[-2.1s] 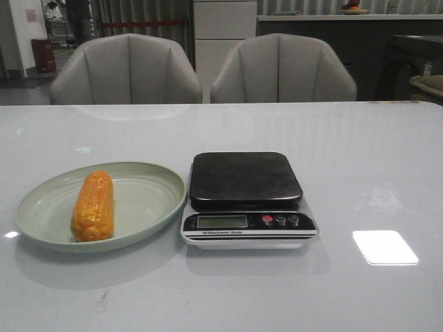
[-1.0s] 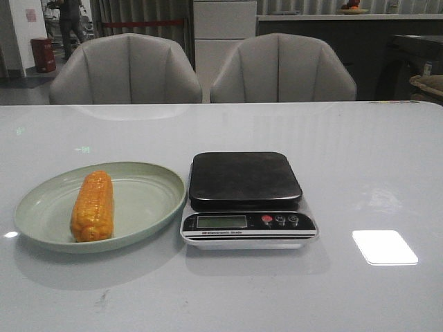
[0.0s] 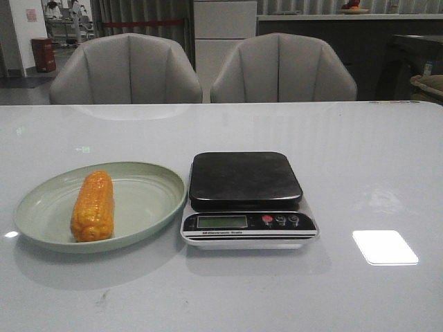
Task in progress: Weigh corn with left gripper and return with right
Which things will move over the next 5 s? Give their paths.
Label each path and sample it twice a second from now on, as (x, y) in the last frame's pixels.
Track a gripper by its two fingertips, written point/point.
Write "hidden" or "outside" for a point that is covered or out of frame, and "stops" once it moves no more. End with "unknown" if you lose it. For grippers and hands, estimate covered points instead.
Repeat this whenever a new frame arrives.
orange corn cob: (93, 207) (93, 207) (93, 207) (93, 207) (96, 203) (132, 173) (203, 140) (243, 172) stops
robot's left gripper: outside outside outside/(24, 145) (76, 200)/(124, 198) (86, 250)/(126, 248) (130, 198)/(154, 196) (209, 167)/(235, 166) (247, 202)/(276, 203) (242, 191)/(287, 191) (188, 109)/(228, 107) (30, 38)/(71, 33)

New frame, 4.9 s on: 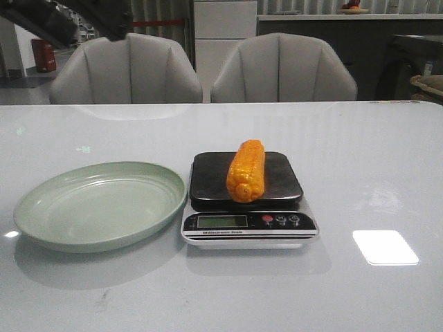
orange corn cob: (246, 172) (248, 172) (249, 172) (248, 172) (248, 172) (248, 172) (248, 172) (248, 172) (248, 172) (241, 167) (205, 141)
robot's left gripper: (74, 53)/(115, 48) outside outside outside outside outside stops
robot's right gripper: outside outside outside outside outside outside outside (270, 94)/(331, 103) (216, 152)/(273, 156) (217, 203)/(270, 206) (194, 180)/(235, 183)

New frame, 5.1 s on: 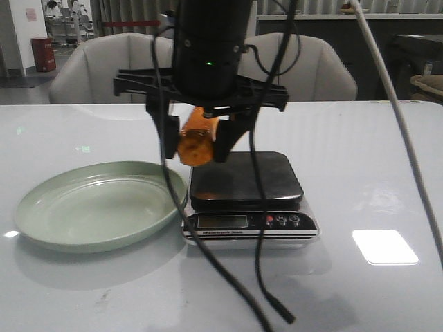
orange corn cob: (198, 136) (116, 182) (107, 204) stops
robot's right gripper: (171, 168)/(213, 173) (83, 208)/(130, 214) (70, 228)/(121, 236) (106, 184)/(157, 188) (202, 105)/(248, 104) (302, 55)/(352, 62) outside outside outside stops

